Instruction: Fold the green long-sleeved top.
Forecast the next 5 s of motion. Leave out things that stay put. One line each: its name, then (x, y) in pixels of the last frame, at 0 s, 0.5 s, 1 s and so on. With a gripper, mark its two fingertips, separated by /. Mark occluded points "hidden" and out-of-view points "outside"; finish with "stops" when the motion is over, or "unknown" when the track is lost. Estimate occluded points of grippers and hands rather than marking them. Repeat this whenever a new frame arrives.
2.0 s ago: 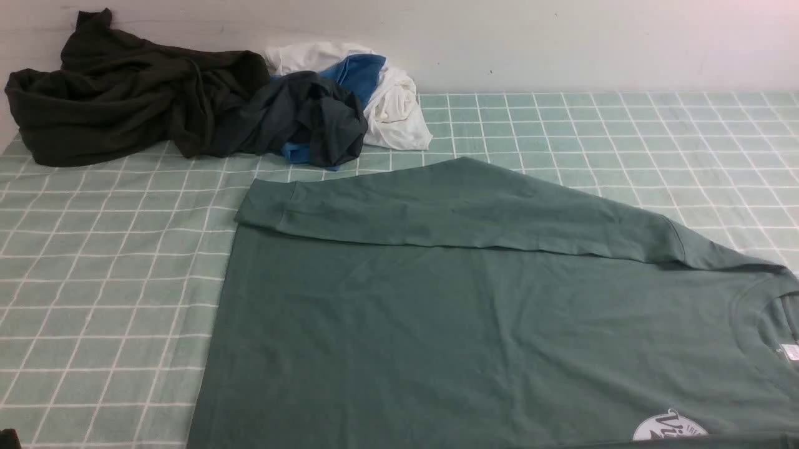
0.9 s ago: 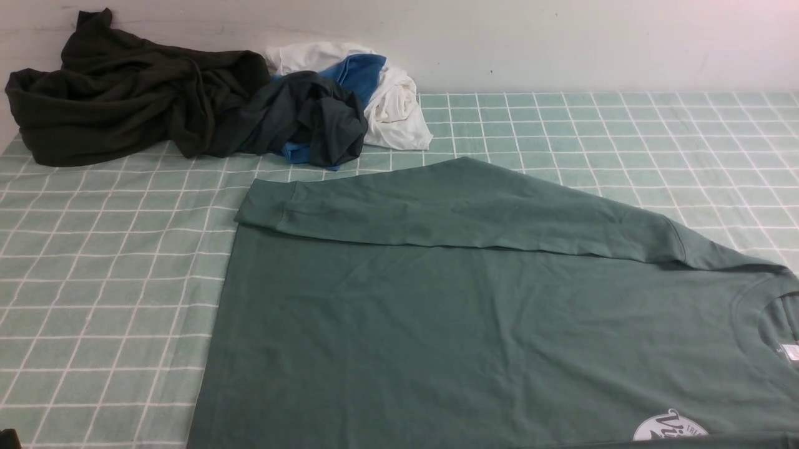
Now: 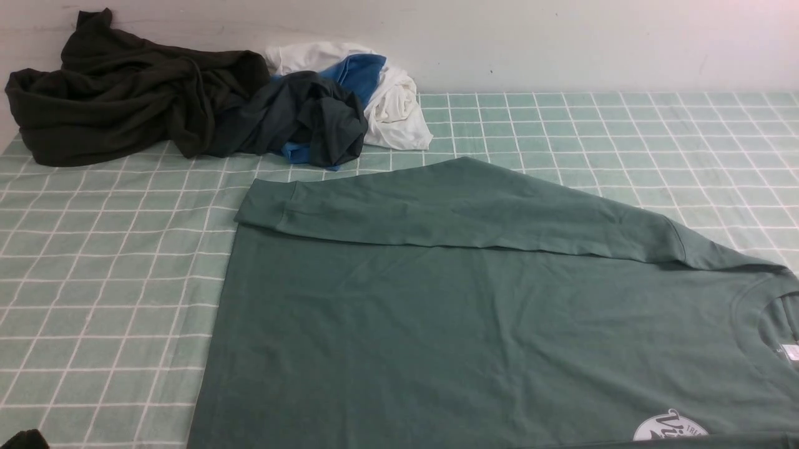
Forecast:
robot's left gripper: (29, 444)/(30, 444) (87, 429)/(87, 429) (92, 413)/(92, 413) outside outside outside (262, 313)/(262, 314) (268, 263)/(285, 277) (227, 204)/(263, 212) (257, 212)/(260, 213) (245, 185)/(248, 186)
robot's right gripper: outside outside outside (765, 338)/(765, 338) outside outside (732, 423)/(732, 423) (741, 399)/(741, 399) (719, 349)/(719, 349) (726, 367)/(726, 367) (730, 376)/(730, 376)

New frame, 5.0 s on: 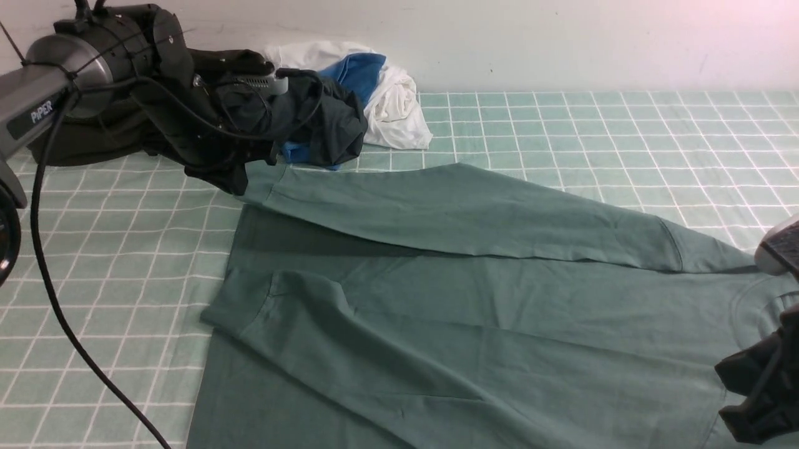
green long-sleeved top: (477, 326) (474, 338) (472, 342) (472, 342) (472, 342) (471, 342) (470, 342) (463, 347) (463, 347) (463, 347) (460, 330)
robot's left gripper: (245, 185)/(248, 186) (172, 325)/(175, 325) (106, 439)/outside outside outside outside outside outside outside outside outside
robot's right gripper: (730, 376)/(730, 376) (743, 367)/(743, 367) (721, 432)/(721, 432) (708, 425)/(708, 425) (709, 415)/(709, 415) (709, 414)/(709, 414) (710, 411)/(710, 411) outside outside outside outside

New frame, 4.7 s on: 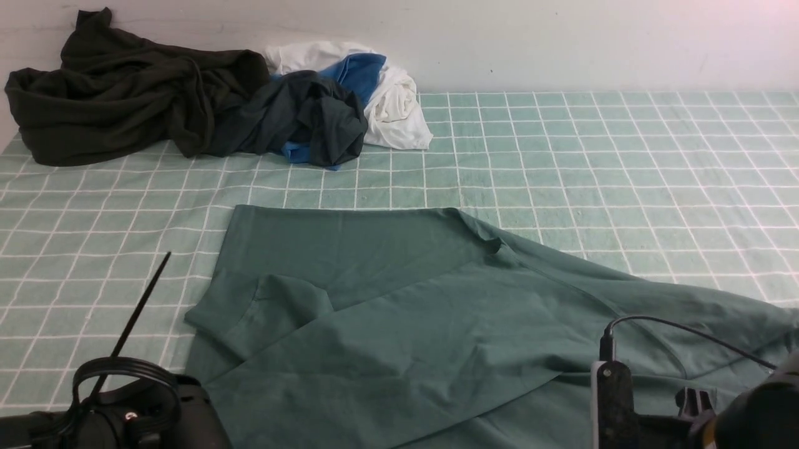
green long-sleeved top: (463, 347) (457, 315) (448, 286) (444, 272) (455, 277) (442, 283) (429, 289) (427, 288) (427, 282) (427, 282) (487, 270)
robot's left gripper: outside outside (196, 185)/(198, 186) (225, 163)/(239, 178) (284, 225)/(301, 236) (217, 336)/(217, 336) (251, 277)/(251, 277) (273, 221)/(274, 221) (258, 171)/(274, 175) (350, 208)/(356, 212) (253, 247)/(260, 252)
robot's right gripper: outside (674, 398)/(674, 395) (627, 198)/(629, 196) (629, 182)/(654, 165) (652, 280)/(684, 271) (783, 258)/outside (667, 219)/(698, 217) (694, 233)/(726, 224) (777, 248)/outside (727, 300)/(767, 303) outside

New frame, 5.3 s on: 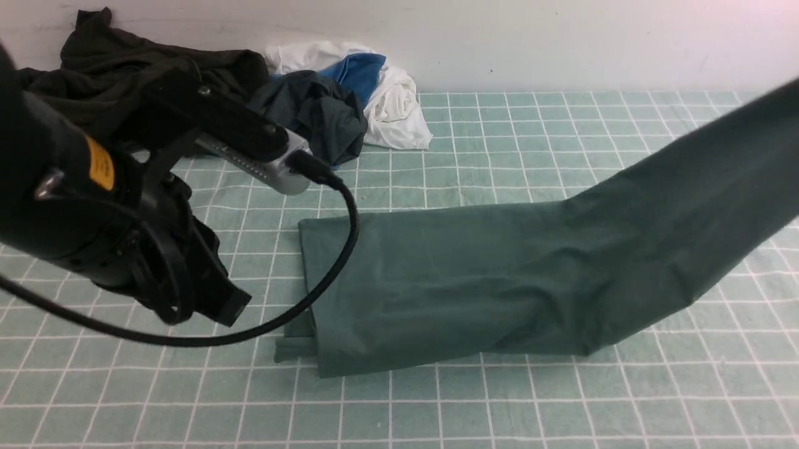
green long-sleeved top: (556, 256) (480, 277) (447, 288) stops
robot's left gripper: (207, 278)/(215, 284) (153, 301)/(162, 307) outside (15, 439)/(25, 445) (14, 439)/(25, 445) (14, 438)/(24, 444) (14, 438)/(24, 444) (14, 438)/(24, 444) (13, 439)/(23, 445) (13, 439)/(23, 445) (5, 434)/(15, 440)
robot's right gripper: outside (395, 162)/(401, 159) (344, 239)/(381, 217) (500, 143)/(514, 135) (698, 182)/(698, 182) (738, 301)/(738, 301) (759, 253)/(759, 253) outside outside stops

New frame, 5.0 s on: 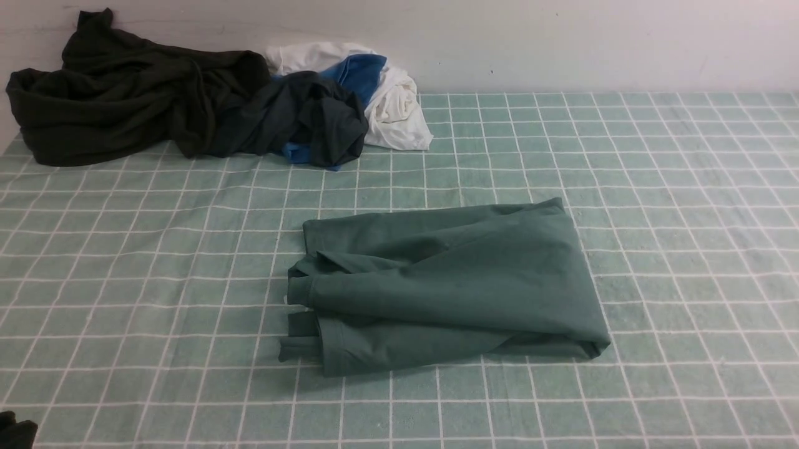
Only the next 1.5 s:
robot's left gripper: (5, 434)/(15, 440) outside (2, 446)/(5, 446) (2, 446)/(5, 446)

